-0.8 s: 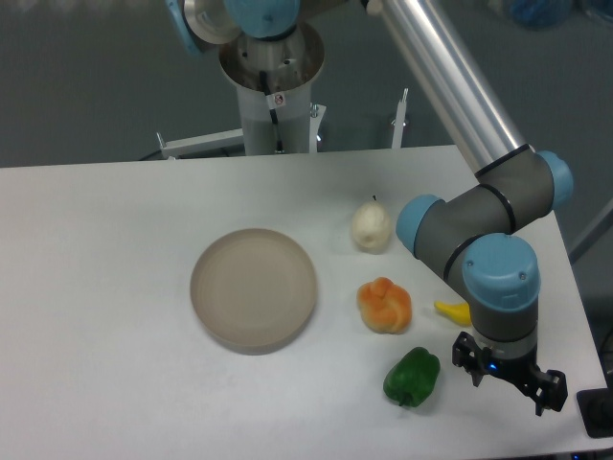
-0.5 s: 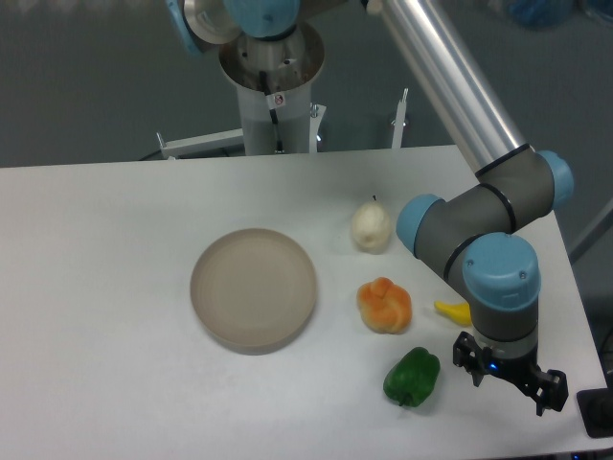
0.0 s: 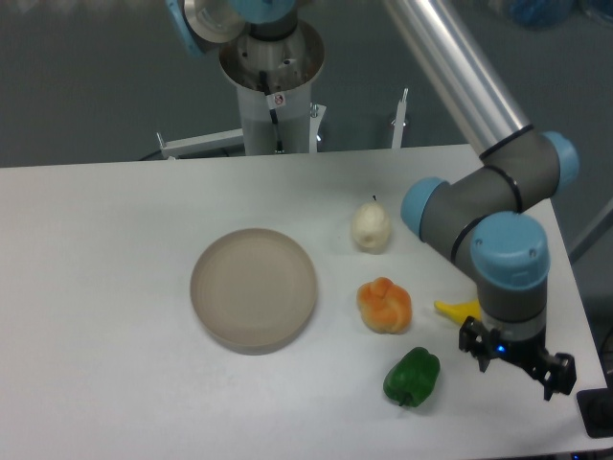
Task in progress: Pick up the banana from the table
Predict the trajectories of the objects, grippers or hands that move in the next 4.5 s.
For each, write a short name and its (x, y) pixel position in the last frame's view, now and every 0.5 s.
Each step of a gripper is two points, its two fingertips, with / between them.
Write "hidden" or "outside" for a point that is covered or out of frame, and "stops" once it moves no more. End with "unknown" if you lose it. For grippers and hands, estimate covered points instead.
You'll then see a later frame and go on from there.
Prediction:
yellow banana: (485, 298) (485, 298) (485, 298) (485, 298) (485, 298) (485, 298) (483, 299) (483, 303) (487, 309) (491, 315)
gripper: (546, 395)/(487, 369) (562, 352)/(501, 328) (556, 307)/(500, 284) (548, 275)/(499, 250) (541, 284)/(492, 262) (526, 291)/(479, 268) (516, 291)/(476, 272) (508, 289)/(488, 280) (522, 287)/(503, 279) (525, 311)/(504, 301)

